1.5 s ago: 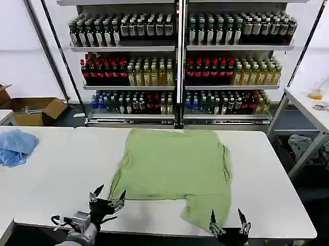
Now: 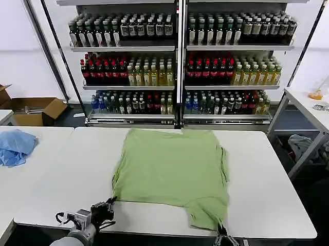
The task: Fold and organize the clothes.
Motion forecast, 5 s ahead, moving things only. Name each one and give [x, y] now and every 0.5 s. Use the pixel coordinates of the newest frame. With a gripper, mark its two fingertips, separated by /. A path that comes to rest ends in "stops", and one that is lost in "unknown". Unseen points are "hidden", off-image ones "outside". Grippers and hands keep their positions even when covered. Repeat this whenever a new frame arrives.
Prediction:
light green shirt: [175, 171] [176, 169] [177, 166] [177, 165] [177, 164] [177, 163] [177, 163] [177, 163] [178, 164] [177, 172] [178, 187]
robot's left gripper: [116, 196]/[116, 196] [116, 191]/[117, 191] [120, 184]/[120, 184] [124, 177]/[124, 177] [120, 171]/[136, 176] [118, 170]/[134, 174] [123, 177]/[125, 178] [123, 179]/[124, 179] [123, 179]/[123, 180] [121, 190]/[122, 190] [110, 200]/[127, 206]
robot's right gripper: [223, 222]/[223, 222] [238, 209]/[238, 209] [239, 190]/[239, 190] [233, 176]/[233, 176] [217, 173]/[235, 170] [220, 178]/[238, 175] [233, 190]/[235, 190] [227, 192]/[227, 192] [230, 193]/[230, 193] [231, 206]/[231, 206] [225, 222]/[246, 219]

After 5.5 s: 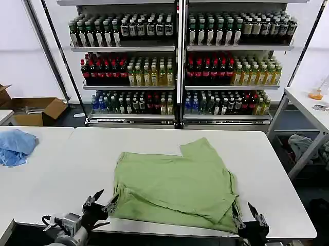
light green shirt: [177, 188] [176, 188] [176, 188] [176, 188] [176, 188] [175, 188] [175, 188] [175, 188] [174, 194] [174, 197] [175, 198]
robot's left gripper: [102, 189]/[120, 194] [103, 167]/[120, 171] [114, 152]/[130, 156] [117, 150]/[132, 153] [127, 153]/[127, 153] [128, 155]/[128, 155] [126, 152]/[126, 152] [124, 150]/[124, 150] [119, 159]/[119, 159] [117, 172]/[123, 173] [112, 174]/[128, 179]
robot's right gripper: [229, 198]/[250, 196] [220, 172]/[238, 171] [208, 151]/[224, 150] [203, 140]/[217, 140] [205, 144]/[205, 144] [204, 147]/[204, 147] [206, 142]/[206, 142] [214, 145]/[214, 145] [225, 162]/[225, 162] [227, 178]/[227, 178] [215, 182]/[233, 183]

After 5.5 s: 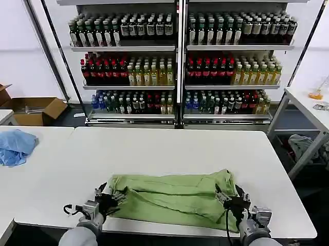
light green shirt: [175, 199] [175, 199] [169, 198] [131, 192] [129, 190] [145, 191] [147, 192] stops
robot's left gripper: [109, 182]/[126, 185] [120, 189]/[120, 189] [116, 190]/[117, 190] [76, 172]/[77, 172] [92, 159]/[92, 159] [137, 165]/[139, 165] [157, 174]/[170, 171] [146, 172]/[161, 170] [116, 173]/[131, 171] [125, 181]/[125, 181] [127, 182]/[127, 182]
robot's right gripper: [216, 185]/[235, 186] [217, 186]/[236, 186] [219, 183]/[238, 184] [218, 181]/[237, 182] [219, 182]/[238, 183] [221, 181]/[240, 182] [219, 182]/[239, 183] [218, 182]/[237, 183] [219, 182]/[238, 182] stops

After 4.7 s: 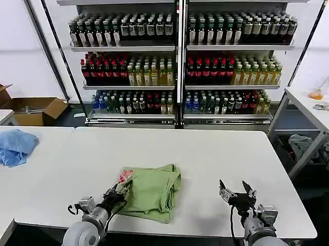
light green shirt: [148, 193] [143, 191] [110, 176] [77, 159] [121, 162] [157, 165] [163, 166] [169, 166] [173, 165] [177, 163] [180, 161]
robot's left gripper: [126, 182]/[127, 182] [126, 179]/[126, 179] [88, 157]/[89, 157] [90, 147]/[91, 146] [152, 169]/[153, 169] [178, 156]/[194, 162] [179, 146]/[195, 148] [121, 149]/[138, 148] [96, 160]/[114, 157] [89, 165]/[108, 162] [91, 167]/[109, 163]
robot's right gripper: [221, 181]/[240, 182] [221, 181]/[240, 182] [221, 179]/[240, 180] [221, 178]/[241, 179] [225, 177]/[244, 179] [226, 176]/[246, 177] [221, 170]/[240, 171] [200, 161]/[216, 164] [194, 160]/[194, 160] [192, 157]/[192, 157] [194, 151]/[209, 152]

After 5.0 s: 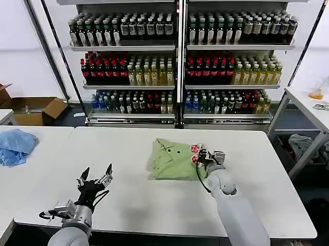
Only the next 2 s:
robot's left gripper: [91, 167]/[109, 163] [95, 167]/[114, 165] [100, 166]/[120, 166] [104, 167]/[124, 168] [107, 165]/[127, 167]
robot's right gripper: [194, 151]/[209, 152] [209, 147]/[226, 145] [220, 163]/[240, 162] [224, 170]/[246, 170] [227, 172]/[250, 171]

